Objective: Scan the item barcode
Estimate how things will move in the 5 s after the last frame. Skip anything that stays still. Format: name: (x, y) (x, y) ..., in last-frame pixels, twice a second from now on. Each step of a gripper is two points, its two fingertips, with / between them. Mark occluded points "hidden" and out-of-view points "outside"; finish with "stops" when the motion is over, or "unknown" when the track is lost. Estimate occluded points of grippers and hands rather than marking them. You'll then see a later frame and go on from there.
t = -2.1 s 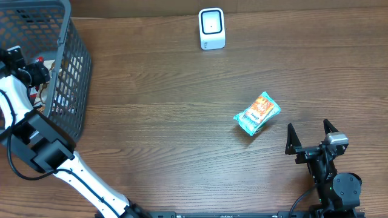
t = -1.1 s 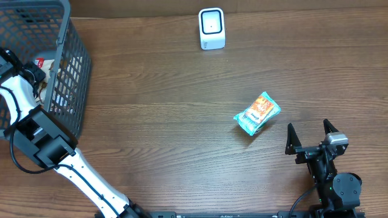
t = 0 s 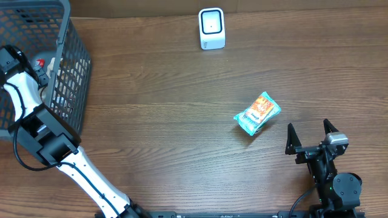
beige and brown snack pouch: (62, 86) (62, 85) (65, 82) (65, 82) (65, 82) (65, 82) (64, 82) (66, 82) (66, 82) (69, 83) (69, 83)
red stick packet: (36, 79) (39, 76) (42, 75) (44, 77) hidden hidden (39, 78) hidden hidden (47, 87) (45, 88)
robot's left gripper: (33, 85)/(45, 79) (47, 83)/(50, 81) (52, 83)/(53, 83) (56, 82)/(56, 82) (39, 78)/(51, 72) (18, 73)/(41, 69) (35, 76)/(47, 73) (50, 80)/(50, 80) (52, 86)/(56, 84) (53, 91)/(68, 80) (39, 84)/(62, 67)

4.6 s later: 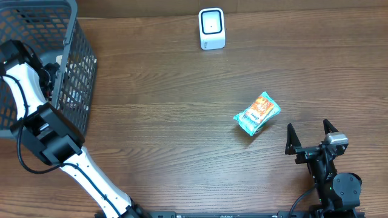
beige and brown snack pouch: (70, 83) (69, 83) (68, 84) (67, 84) (61, 85) (56, 87) (54, 87) (54, 87) (52, 87) stops
red stick packet: (47, 87) (45, 88) hidden hidden hidden hidden hidden hidden hidden hidden (51, 98)
robot's left gripper: (51, 91)/(68, 77) (39, 83)/(63, 68) (47, 89)/(73, 80) (46, 95)/(73, 87) (44, 98)/(71, 89) (33, 96)/(61, 87) (33, 96)/(60, 88) (31, 95)/(59, 88) (31, 98)/(58, 91) (28, 99)/(56, 92) (34, 102)/(57, 95)

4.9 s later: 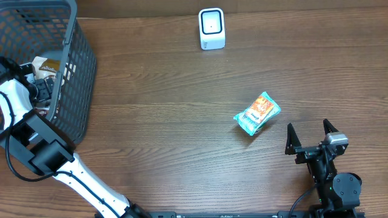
beige and brown snack pouch: (48, 86) (57, 83) (66, 79) (68, 78) (63, 80) (52, 83) (46, 84) (42, 84) stops
red stick packet: (51, 98) hidden hidden hidden hidden (36, 102) hidden hidden hidden hidden hidden
robot's left gripper: (31, 102)/(57, 94) (43, 102)/(61, 96) (68, 86)/(86, 82) (68, 84)/(91, 78) (56, 87)/(82, 80) (43, 90)/(71, 84) (29, 97)/(58, 90) (23, 102)/(51, 93) (25, 104)/(53, 95) (30, 105)/(56, 94) (40, 104)/(54, 98)

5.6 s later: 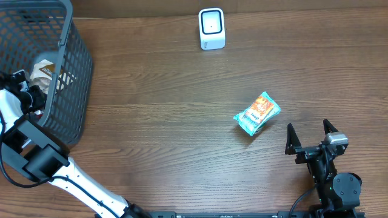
beige and brown snack pouch: (42, 85) (46, 81) (39, 68) (61, 71) (108, 87) (155, 104) (155, 115) stops
red stick packet: (42, 103) (48, 97) (53, 92) stops
robot's left gripper: (46, 102)/(50, 101) (54, 96)/(58, 93) (39, 82)/(43, 79) (27, 48)/(34, 44) (120, 79)/(126, 77) (150, 115)/(156, 112) (136, 102)/(165, 91) (21, 65)/(47, 35) (21, 81)/(21, 81) (50, 84)/(50, 84) (46, 85)/(46, 84)

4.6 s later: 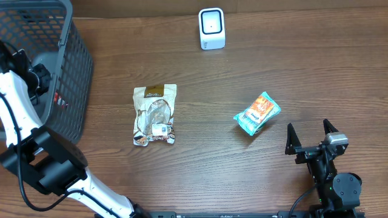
red stick packet: (53, 91) (53, 91) (53, 91) (53, 91) (53, 91) (53, 92) (50, 92) (26, 72) (42, 62) (117, 81) (146, 113)
robot's left gripper: (49, 85)/(49, 85) (44, 85)/(44, 85) (40, 88)/(41, 87) (35, 91)/(47, 82) (39, 91)/(54, 79) (54, 91)/(54, 91) (56, 92)/(56, 92) (25, 74)/(25, 74) (28, 37)/(28, 37) (134, 84)/(134, 84) (149, 114)/(149, 114)

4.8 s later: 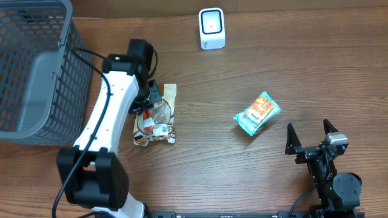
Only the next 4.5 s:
red stick packet: (145, 109) (146, 120) (141, 128) (133, 129) stops
robot's left gripper: (147, 108)/(147, 108) (151, 117)/(152, 116) (146, 119)/(163, 115) (161, 100)/(181, 96) (173, 96)/(199, 92) (168, 95)/(195, 92) stops
robot's right gripper: (292, 124)/(324, 121) (292, 125)/(324, 121) (292, 125)/(324, 121) (292, 124)/(324, 121) (292, 124)/(324, 121) (291, 125)/(323, 121) (296, 124)/(324, 123) (316, 98)/(348, 108) (286, 93)/(293, 96) (270, 101)/(279, 105)

